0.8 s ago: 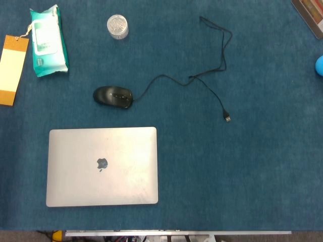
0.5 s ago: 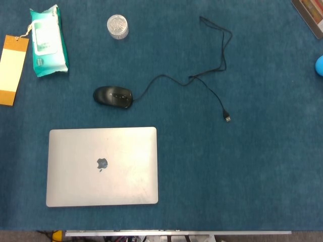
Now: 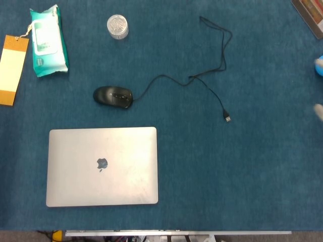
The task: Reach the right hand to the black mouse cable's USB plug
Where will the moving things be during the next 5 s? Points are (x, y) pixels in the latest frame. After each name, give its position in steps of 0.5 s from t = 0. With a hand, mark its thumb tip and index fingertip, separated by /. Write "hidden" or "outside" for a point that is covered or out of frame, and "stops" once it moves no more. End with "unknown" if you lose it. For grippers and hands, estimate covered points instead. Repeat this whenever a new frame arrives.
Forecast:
black mouse cable with USB plug: (202, 69) (202, 69) (202, 69) (202, 69) (202, 68) (200, 68) (201, 68) (202, 68) (204, 68) (198, 66) (185, 64)
five-fingered robot hand: (316, 106)/(316, 62) (273, 107)/(268, 81) (238, 107)/(229, 97) (227, 108)/(221, 101) (224, 115)/(220, 109) (220, 115)/(216, 112) (223, 116)/(220, 113) (228, 116)/(226, 115) (233, 113)/(231, 112) (218, 99)/(216, 97) (188, 83)/(189, 82)

